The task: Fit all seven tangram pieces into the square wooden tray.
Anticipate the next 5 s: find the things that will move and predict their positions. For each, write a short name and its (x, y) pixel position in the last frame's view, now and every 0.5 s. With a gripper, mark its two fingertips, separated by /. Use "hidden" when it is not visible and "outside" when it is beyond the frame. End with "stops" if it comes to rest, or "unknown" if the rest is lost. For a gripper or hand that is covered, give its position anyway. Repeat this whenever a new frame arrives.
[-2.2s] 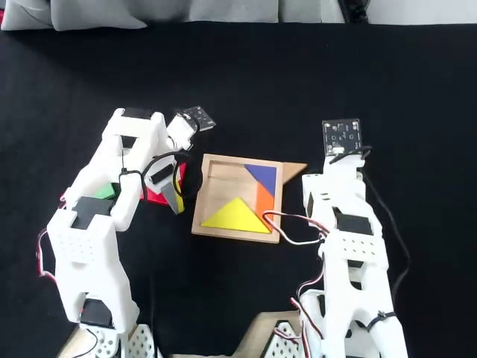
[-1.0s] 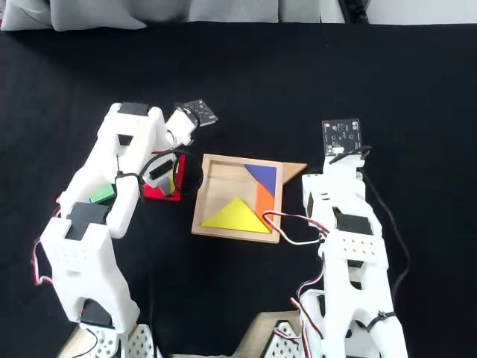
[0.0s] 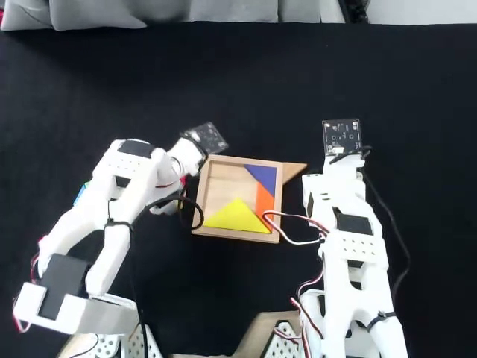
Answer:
red large triangle: (170, 189) (170, 189) (170, 188) (170, 187) (170, 183) (170, 182) (169, 180) (164, 179) (161, 181) (159, 182) (147, 193)
left gripper: (170, 212)/(180, 209) (177, 209)/(189, 207) (184, 207)/(198, 205) (190, 204)/(204, 202) (191, 199)/(199, 195) (191, 201)/(199, 197) (189, 203)/(197, 198) (180, 199)/(187, 194) (176, 198)/(183, 193) (172, 197)/(179, 192) (165, 194)/(173, 188)
right gripper: (326, 209)/(326, 198) (324, 209)/(324, 199) (322, 210)/(322, 199) (320, 210)/(320, 200) (320, 210)/(320, 200) (320, 211)/(319, 201) stops

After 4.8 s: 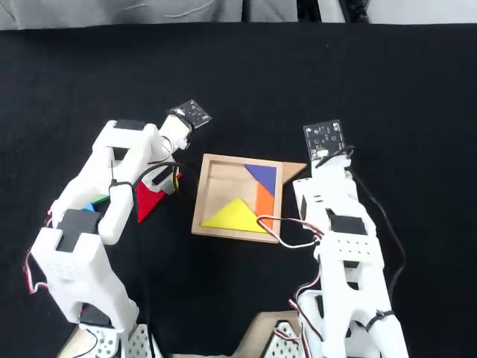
red large triangle: (151, 191) (141, 195) (139, 186) (164, 186) (189, 185) (209, 186) (211, 190) (210, 189) (212, 188) (217, 189) (220, 190)
left gripper: (170, 195)/(177, 189) (159, 194)/(167, 187) (154, 187)/(165, 180) (176, 182)/(185, 176) (197, 177)/(206, 172) (214, 173)/(223, 170) (215, 179)/(224, 176) (215, 179)/(224, 176) (225, 177)/(235, 166) (230, 177)/(239, 164) (251, 185)/(260, 174)

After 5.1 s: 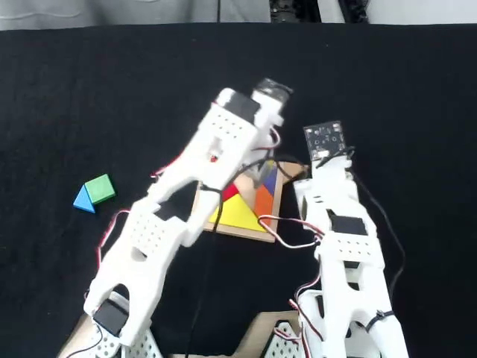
red large triangle: (220, 190) (217, 193) (215, 193) (210, 198) (206, 201) stops
square wooden tray: (239, 195) (237, 197) (236, 197) (232, 199) stops
purple medium triangle: (266, 175) (265, 176) (263, 175) (255, 175) (250, 175) (250, 175) (250, 175) (250, 175) hidden hidden hidden
orange parallelogram: (263, 205) (259, 200) (259, 200) (255, 200) (253, 201) stops
left gripper: (256, 187)/(265, 176) (244, 186)/(253, 175) (241, 186)/(250, 173) (233, 173)/(242, 164) (212, 160)/(222, 149) (160, 169)/(171, 150) (122, 203)/(127, 183) (123, 219)/(127, 198) stops
right gripper: (318, 213)/(317, 202) (320, 213)/(320, 202) (320, 213)/(320, 202) (320, 213)/(320, 202) (320, 213)/(319, 203) (304, 223)/(302, 214) (275, 227)/(271, 219) (263, 206)/(260, 199) (266, 209)/(263, 201) stops

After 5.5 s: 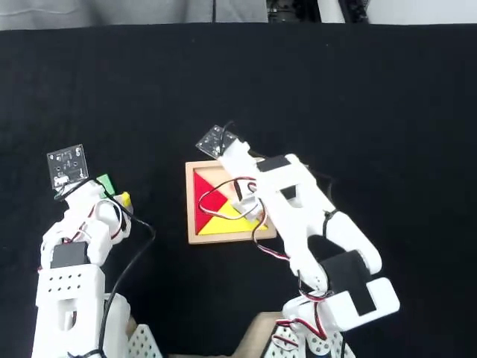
right gripper: (261, 212)/(258, 204) (261, 206)/(258, 199) (261, 202)/(258, 196) (262, 201)/(259, 195) (257, 212)/(255, 205) (242, 201)/(240, 194) (232, 197)/(230, 190) (230, 199)/(228, 192) (229, 201)/(227, 195) (267, 179)/(265, 172) (291, 165)/(289, 157)

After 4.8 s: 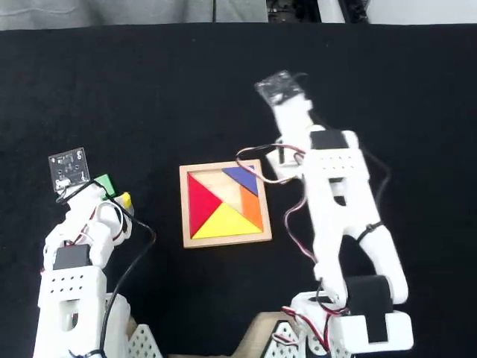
tan small triangle: hidden hidden (293, 171) hidden hidden hidden (288, 183) (288, 183) (287, 185) (286, 188) (286, 190)
right gripper: (290, 166)/(288, 158) (292, 163)/(291, 155) (294, 160)/(293, 152) (293, 166)/(292, 157) (291, 173)/(290, 163) (289, 180)/(288, 170) (285, 180)/(285, 169) (287, 179)/(287, 168) (286, 180)/(286, 168) (284, 180)/(283, 168) (282, 181)/(281, 168)

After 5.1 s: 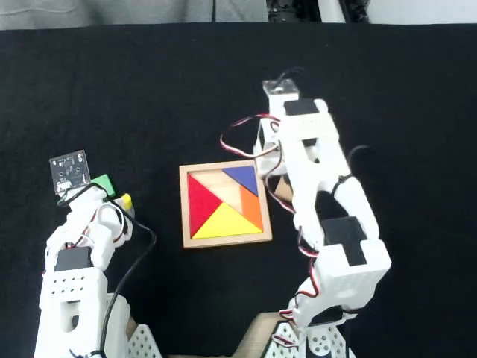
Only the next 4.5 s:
tan small triangle: (285, 191) (285, 192) (285, 193) (285, 192) (288, 192) (287, 192) hidden (227, 202) (233, 198) (233, 198)
right gripper: (282, 181)/(280, 168) (282, 196)/(279, 180) (283, 199)/(280, 183) (283, 197)/(282, 186) (286, 196)/(284, 185) (273, 196)/(271, 186) (218, 204)/(217, 194) (223, 205)/(223, 195) (229, 200)/(228, 190) (228, 198)/(227, 188)

